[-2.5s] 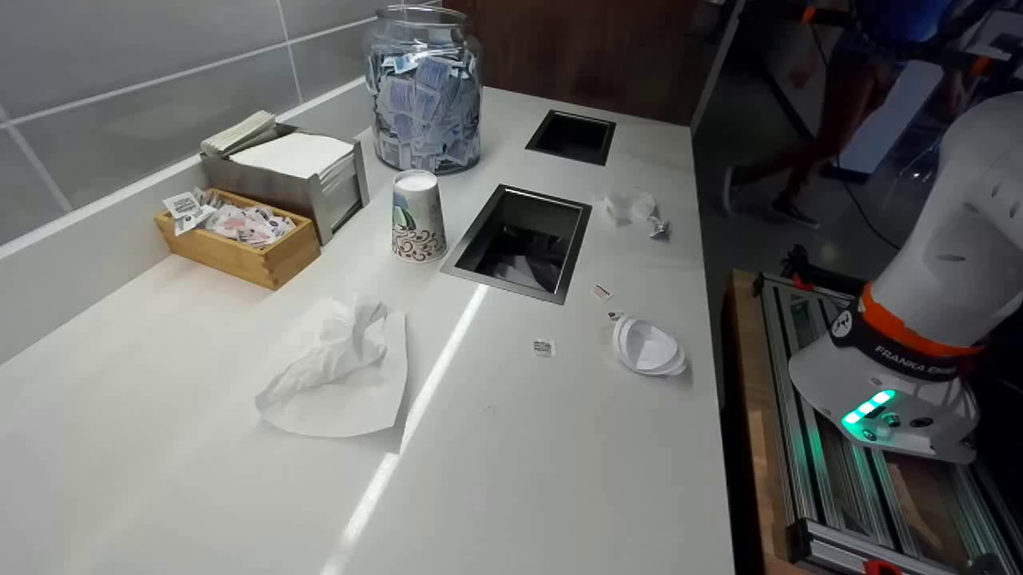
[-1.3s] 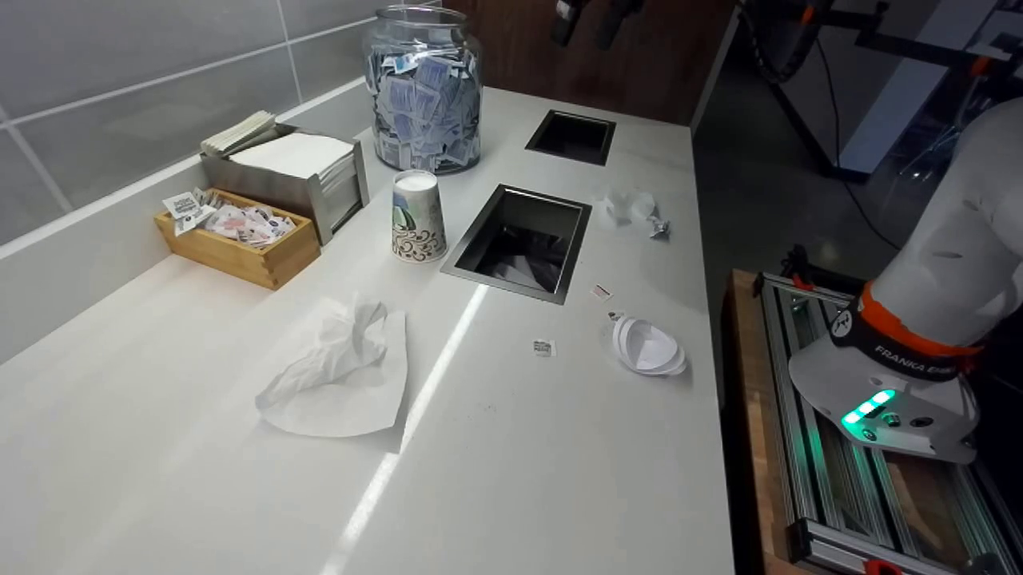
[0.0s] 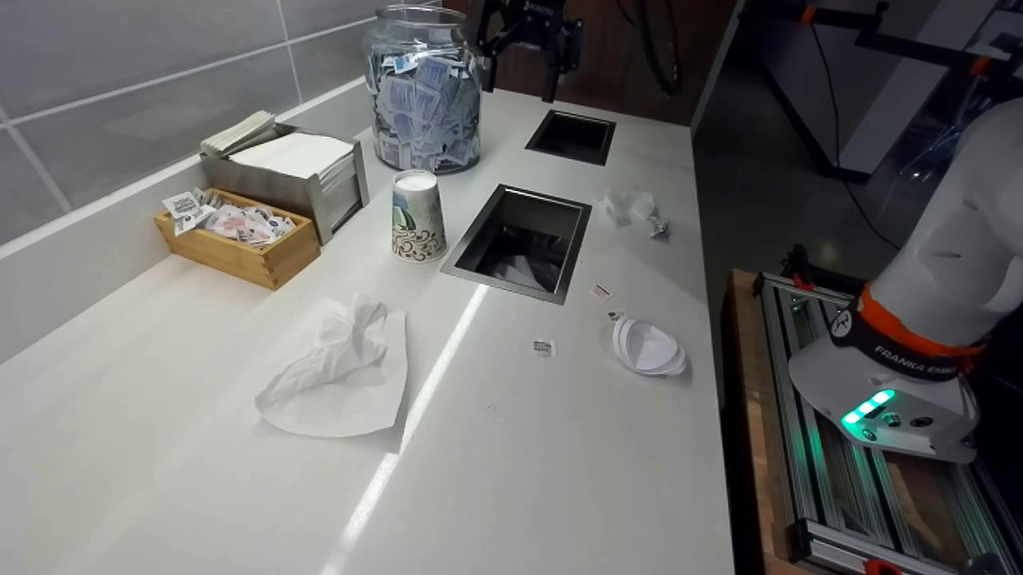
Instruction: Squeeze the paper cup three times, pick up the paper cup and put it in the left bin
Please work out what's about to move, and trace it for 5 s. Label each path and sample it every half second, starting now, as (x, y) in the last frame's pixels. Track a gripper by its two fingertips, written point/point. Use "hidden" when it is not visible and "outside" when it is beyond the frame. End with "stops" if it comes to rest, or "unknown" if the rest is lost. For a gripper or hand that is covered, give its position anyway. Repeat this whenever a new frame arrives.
gripper: (546, 103)/(492, 94) (520, 136)/(465, 125) (494, 157)/(438, 149) (469, 172)/(412, 164) (456, 193)/(399, 187) (452, 201)/(393, 197) (445, 208)/(395, 207) (438, 210)/(401, 210) (437, 210)/(400, 210) (449, 207)/(390, 207) (451, 208)/(391, 208)

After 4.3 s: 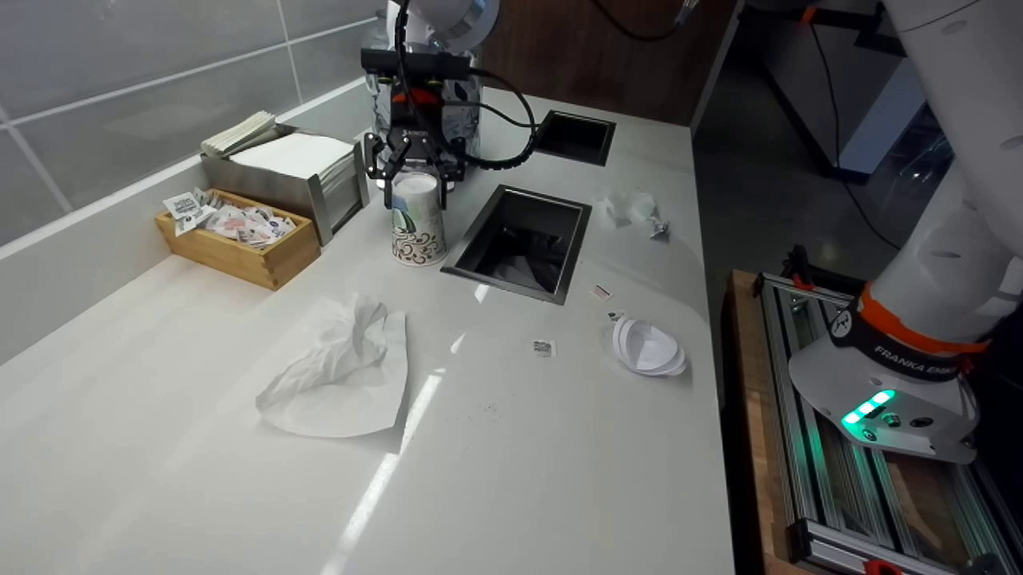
gripper: (444, 210)/(395, 210) (450, 207)/(390, 207) (455, 211)/(396, 213) (463, 212)/(405, 216) (451, 215)/(411, 217) (445, 218)/(418, 219) (441, 219)/(420, 220) (438, 219)/(421, 220) (449, 216)/(410, 217) (458, 209)/(399, 210) (454, 217)/(400, 218)

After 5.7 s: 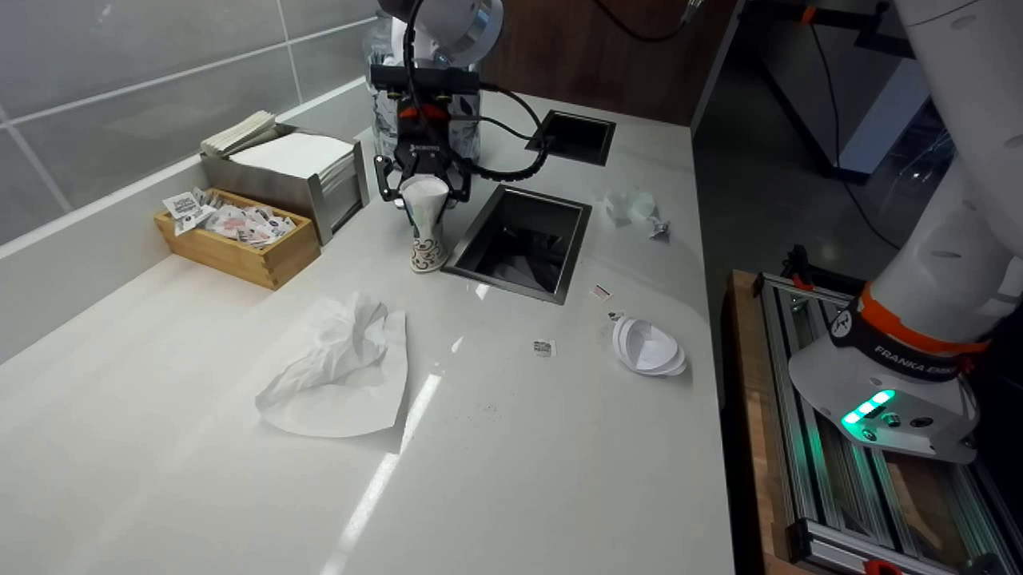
gripper: (442, 229)/(416, 229) (439, 233)/(422, 234) (450, 227)/(410, 227) (464, 212)/(404, 212) (469, 216)/(410, 216) (468, 227)/(422, 229) (455, 231)/(436, 232) (443, 234)/(436, 234) (432, 238)/(425, 238) (432, 247)/(418, 247) (451, 243)/(400, 244)

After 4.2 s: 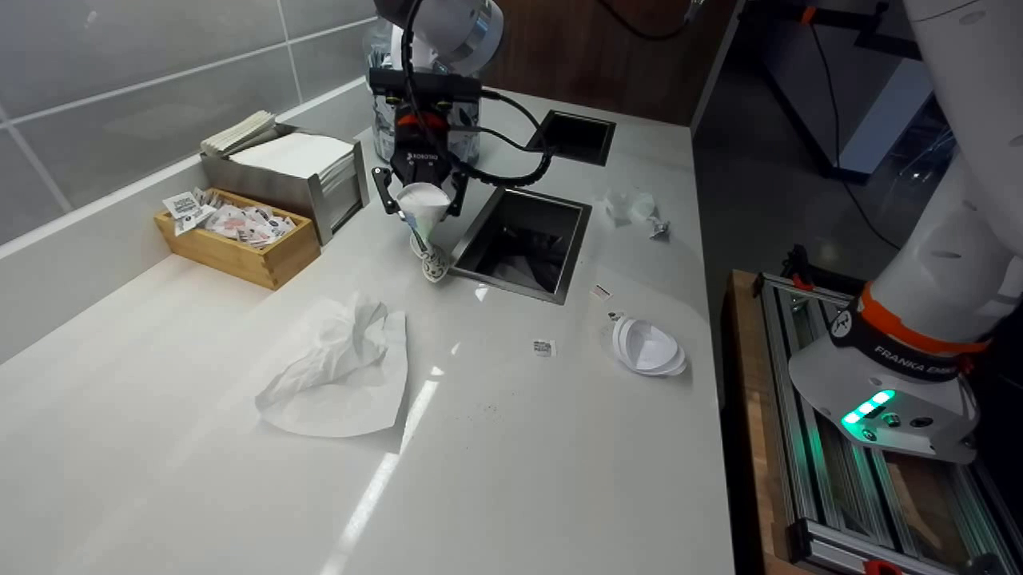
patterned paper cup: (427, 228) (427, 235) (427, 243) (428, 244) (430, 243) (430, 243) (429, 240) (427, 218) (448, 201) (469, 184) (491, 182)
gripper: (429, 241)/(422, 241) (440, 248)/(410, 248) (459, 238)/(397, 239) (454, 248)/(410, 249) (439, 254)/(426, 254) (436, 254)/(430, 254) (436, 254)/(429, 254) (430, 230)/(424, 230) (455, 183)/(449, 184) (468, 175)/(463, 176) (493, 184)/(487, 184)

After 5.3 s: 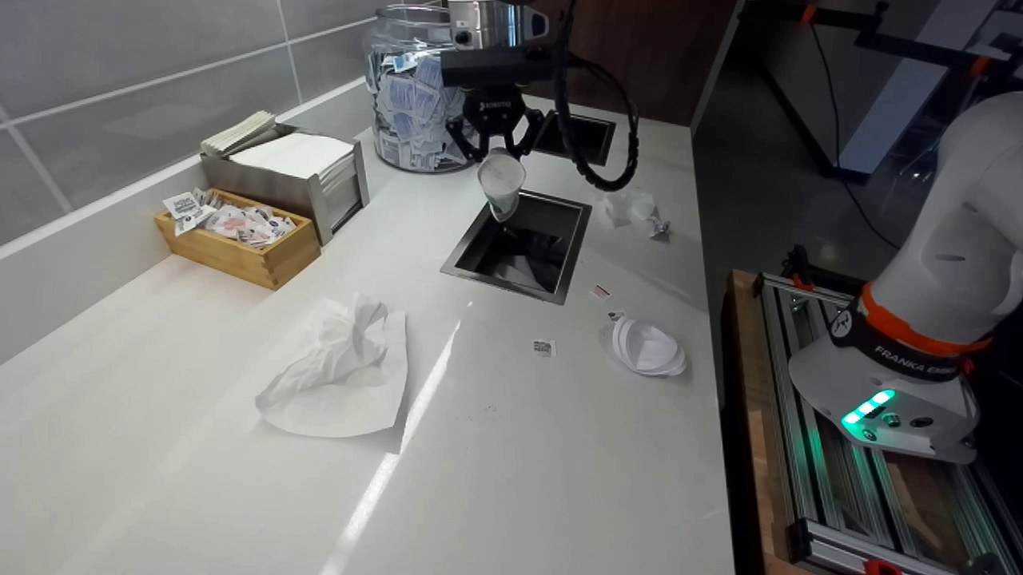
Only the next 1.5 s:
gripper: (510, 182)/(492, 184) (535, 170)/(484, 175) (526, 150)/(467, 153) (524, 147)/(465, 151)

